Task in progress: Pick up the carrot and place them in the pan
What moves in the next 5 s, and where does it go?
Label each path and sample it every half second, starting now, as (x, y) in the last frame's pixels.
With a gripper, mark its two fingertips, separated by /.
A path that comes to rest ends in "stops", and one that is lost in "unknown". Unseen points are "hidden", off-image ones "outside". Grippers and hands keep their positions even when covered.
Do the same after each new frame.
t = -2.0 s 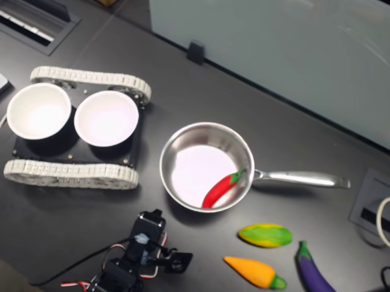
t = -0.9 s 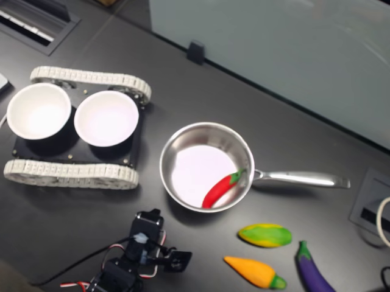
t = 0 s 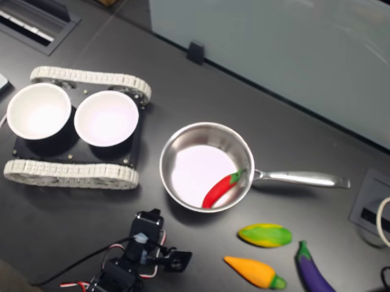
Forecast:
robot's right gripper: (161, 207)/(160, 208) (162, 207)/(161, 208) (162, 209)/(161, 210) (163, 215)/(162, 216) (183, 208)/(182, 209) (220, 208)/(219, 209) (261, 220)/(248, 224) (285, 241)/(256, 248) (276, 262)/(241, 268) (266, 272)/(232, 278) (272, 273)/(239, 279)

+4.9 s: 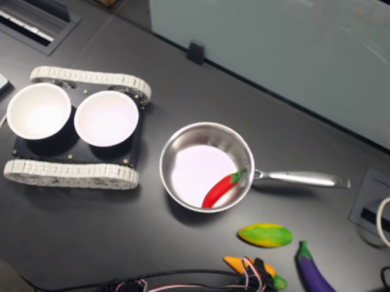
orange toy carrot: (257, 273) (257, 269) (255, 269) (274, 271) (288, 252) (298, 224) (281, 180) (246, 151) (218, 152) (207, 155) (203, 159)
robot's right gripper: (272, 273)/(239, 279) (267, 267)/(238, 273) (248, 270)/(244, 271) (271, 264)/(267, 264) (306, 255)/(301, 254) (325, 220)/(320, 220) (286, 158)/(282, 159) (254, 131)/(250, 133) (223, 140)/(221, 143) (202, 153)/(200, 156) (210, 147)/(196, 160)

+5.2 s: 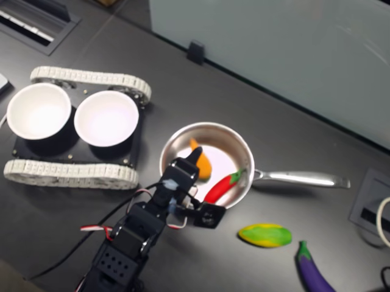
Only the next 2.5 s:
orange toy carrot: (200, 161) (202, 152) (202, 149) stops
robot's right gripper: (214, 145)/(193, 165) (216, 141)/(185, 170) (194, 157)/(183, 168) (156, 182)/(156, 183) (160, 192)/(159, 192) (167, 207)/(167, 207)

